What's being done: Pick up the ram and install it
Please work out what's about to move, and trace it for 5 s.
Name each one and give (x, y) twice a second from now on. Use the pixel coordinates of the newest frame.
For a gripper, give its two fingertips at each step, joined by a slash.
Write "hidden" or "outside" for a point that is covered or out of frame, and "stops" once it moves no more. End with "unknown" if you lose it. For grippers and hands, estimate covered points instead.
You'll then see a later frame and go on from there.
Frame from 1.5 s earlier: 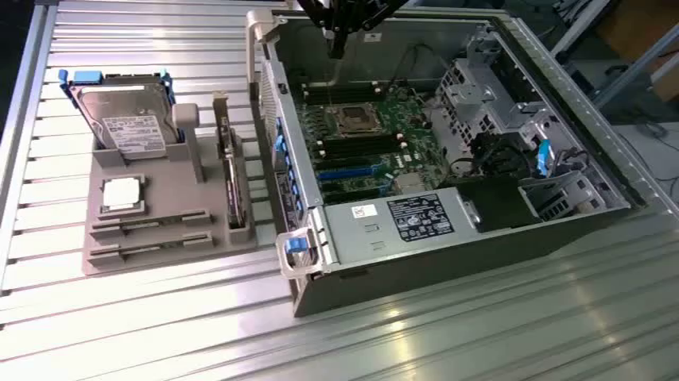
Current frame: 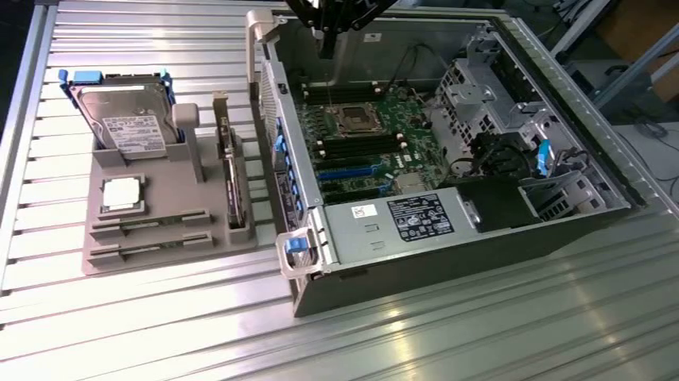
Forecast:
gripper: (330, 44)/(329, 44) (328, 44)/(328, 44) (325, 44)/(324, 44) (322, 44)/(322, 44) (320, 44)/(319, 44) (315, 44)/(315, 44) (312, 44)/(311, 44) (308, 44)/(308, 44) (302, 44)/(302, 44) (297, 44)/(297, 44) (293, 44)/(292, 44)

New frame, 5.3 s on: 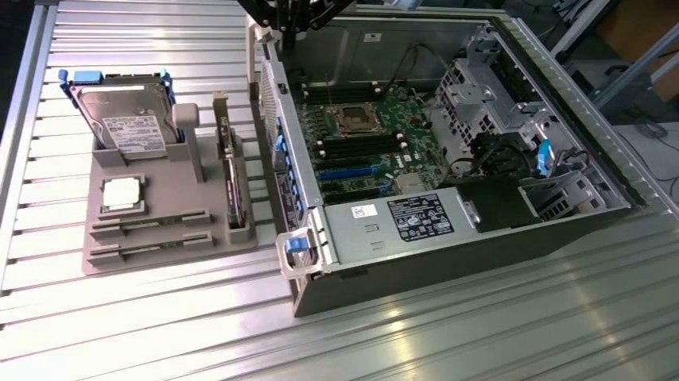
gripper: (291, 44)/(290, 44) (286, 44)/(285, 44) (281, 45)/(280, 45) (275, 45)/(275, 45) (270, 45)/(270, 45) (265, 45)/(265, 45) (259, 45)/(258, 45) (254, 45)/(254, 45) (249, 45)/(249, 45) (244, 45)/(243, 45) (240, 45)/(239, 45)

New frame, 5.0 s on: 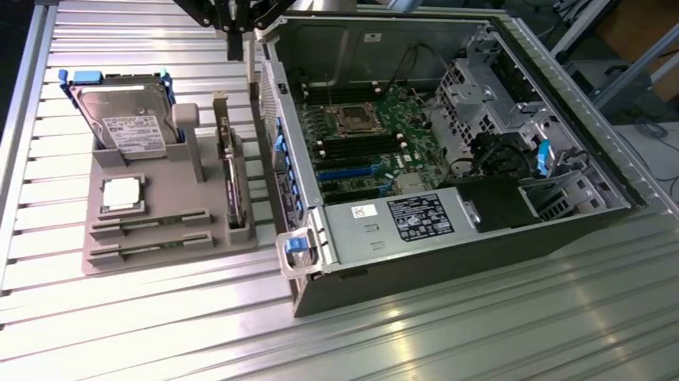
gripper: (240, 45)/(239, 45) (234, 45)/(234, 45) (229, 45)/(228, 45) (224, 45)/(224, 45) (219, 46)/(218, 46) (212, 46)/(212, 46) (199, 46)/(199, 46) (190, 46)/(189, 46) (178, 46)/(177, 46) (167, 46)/(167, 46) (154, 46)/(154, 46)

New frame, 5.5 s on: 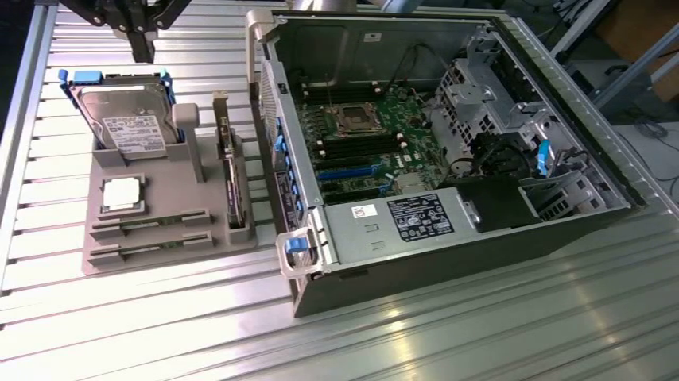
gripper: (148, 47)/(147, 47) (147, 47)/(147, 47) (148, 50)/(147, 50) (148, 53)/(147, 53) (148, 55)/(147, 55) (148, 57)/(147, 57) stops

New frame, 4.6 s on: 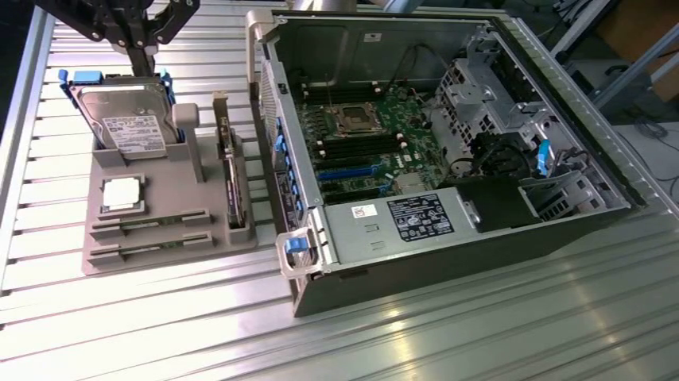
gripper: (148, 61)/(147, 61) (148, 62)/(147, 62) (148, 63)/(147, 63) (148, 65)/(147, 65) (148, 66)/(147, 66) (148, 67)/(147, 67) (148, 69)/(147, 69) (148, 70)/(147, 70) (148, 72)/(147, 72) stops

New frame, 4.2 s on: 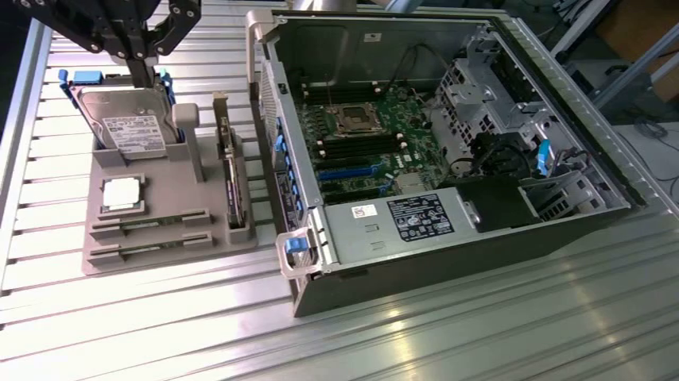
gripper: (148, 73)/(147, 73) (148, 75)/(147, 75) (148, 77)/(148, 77) (148, 80)/(148, 80) (148, 85)/(148, 85) (149, 88)/(148, 88) (149, 92)/(148, 92) (149, 95)/(148, 95) (149, 97)/(148, 97) (149, 101)/(148, 101) (149, 105)/(148, 105)

